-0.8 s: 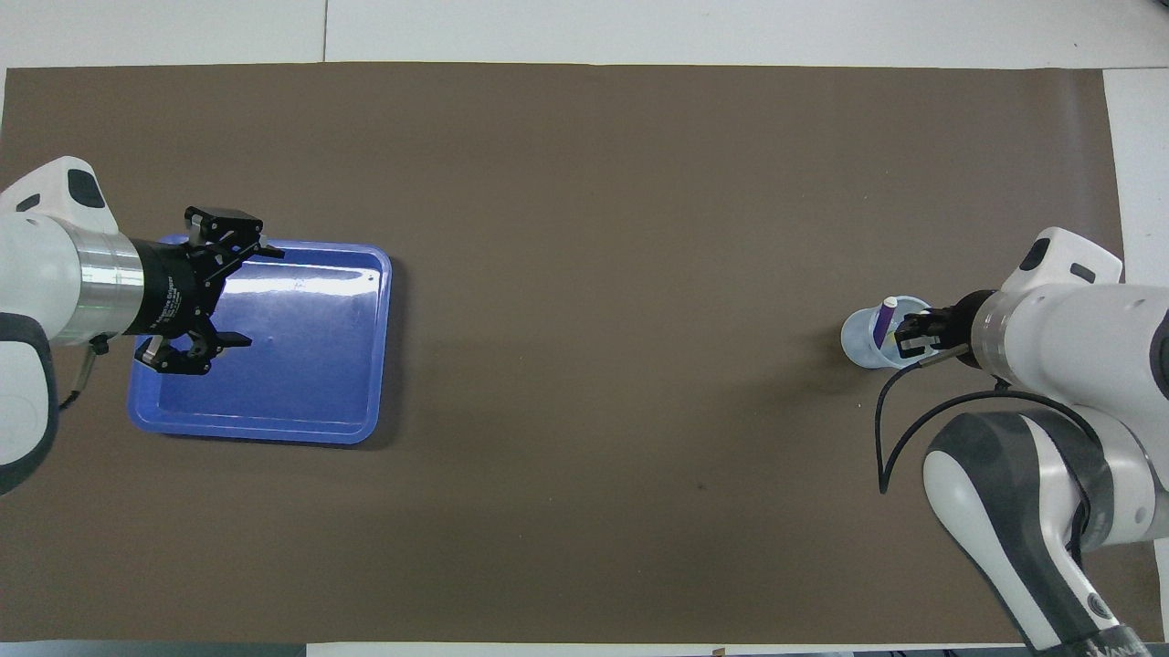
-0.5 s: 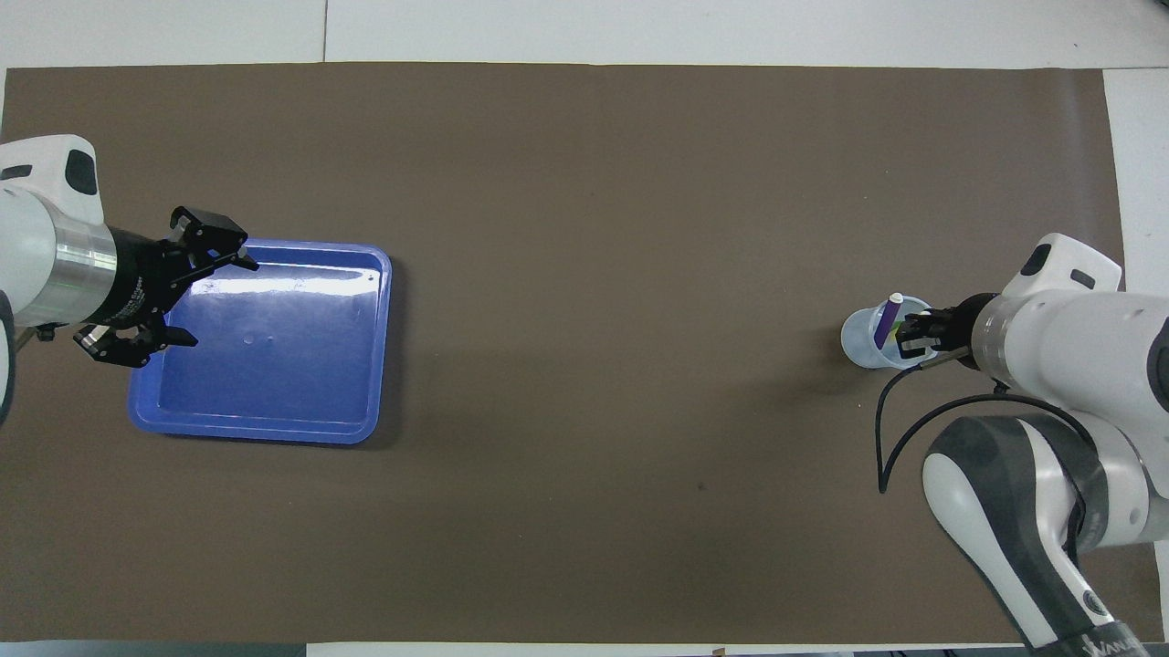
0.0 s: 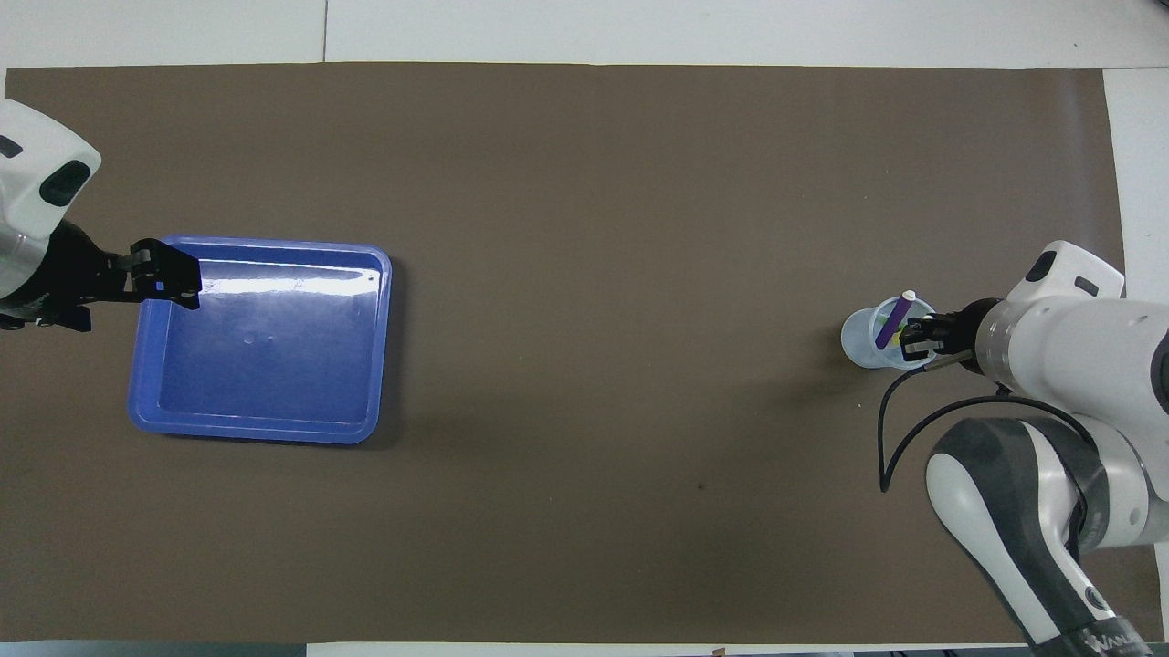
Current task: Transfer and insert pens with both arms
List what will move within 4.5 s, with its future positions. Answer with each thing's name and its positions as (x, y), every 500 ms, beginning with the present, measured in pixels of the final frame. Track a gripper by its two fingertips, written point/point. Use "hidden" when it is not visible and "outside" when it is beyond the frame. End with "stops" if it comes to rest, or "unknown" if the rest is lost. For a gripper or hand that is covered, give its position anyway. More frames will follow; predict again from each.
robot's left gripper: (188, 297)/(86, 318) (173, 324)/(68, 319) (217, 285)/(121, 291) (229, 294)/(134, 292) (220, 291)/(124, 289) (210, 290)/(113, 290) stops
robot's right gripper: (927, 323)/(913, 327) (925, 329)/(911, 332) (943, 325)/(898, 333) (972, 313)/(903, 325) (1029, 302)/(944, 314) (1099, 279)/(999, 289) (1086, 287)/(985, 293) (1090, 290)/(990, 295) (1089, 303)/(989, 306) (1095, 302)/(995, 305)

